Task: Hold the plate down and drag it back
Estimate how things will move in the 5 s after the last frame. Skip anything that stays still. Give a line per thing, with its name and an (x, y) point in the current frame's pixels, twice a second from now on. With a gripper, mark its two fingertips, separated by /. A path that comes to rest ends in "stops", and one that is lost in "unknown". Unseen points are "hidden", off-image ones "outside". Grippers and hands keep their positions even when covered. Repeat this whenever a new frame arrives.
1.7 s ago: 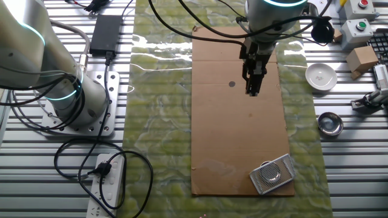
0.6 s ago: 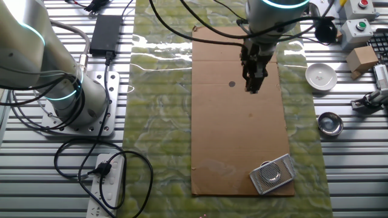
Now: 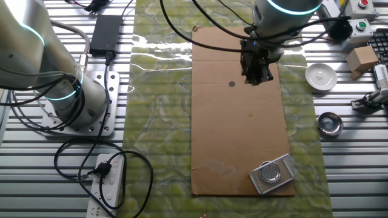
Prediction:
gripper: (245, 73)/(249, 84) (246, 83)/(246, 83) (246, 101)/(246, 101) (249, 127)/(249, 127) (257, 132)/(257, 132) (259, 131)/(259, 131) (259, 132)/(259, 132) (259, 132)/(259, 132) (259, 133)/(259, 133) (260, 142)/(260, 142) (260, 150)/(260, 150)

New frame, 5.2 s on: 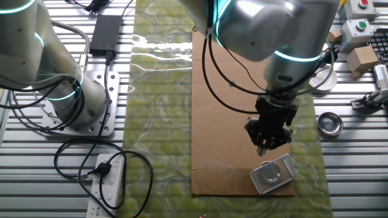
gripper: (262, 154)/(262, 154) (262, 158)/(262, 158) (263, 161)/(263, 161) (264, 164)/(264, 164) (266, 164)/(266, 164) (268, 165)/(268, 165) (269, 165)/(269, 165) (270, 165)/(270, 165) stops

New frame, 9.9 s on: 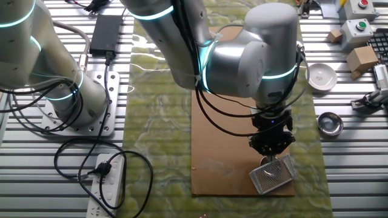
small round metal plate: (270, 166) (270, 165) (270, 165) (270, 164) (269, 162) (269, 159) (268, 157) (268, 156) (267, 153) (267, 151) (265, 149)
gripper: (271, 160)/(271, 160) (270, 159)/(270, 159) (270, 159)/(270, 159) (270, 159)/(270, 159) (269, 157)/(269, 157) (269, 155)/(269, 155) (268, 152)/(268, 152) (267, 152)/(267, 152) (266, 148)/(266, 148) (264, 148)/(264, 148) (263, 145)/(263, 145)

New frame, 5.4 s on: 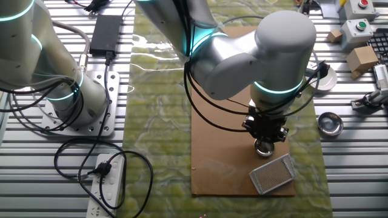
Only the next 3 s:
small round metal plate: (264, 147) (263, 142) (261, 137) (260, 135) (259, 133) (258, 129) (258, 129)
gripper: (262, 142)/(262, 142) (260, 137)/(260, 137) (259, 134)/(259, 134) (257, 130)/(257, 130) (255, 126)/(255, 126) (252, 119)/(252, 119) (250, 114)/(250, 114)

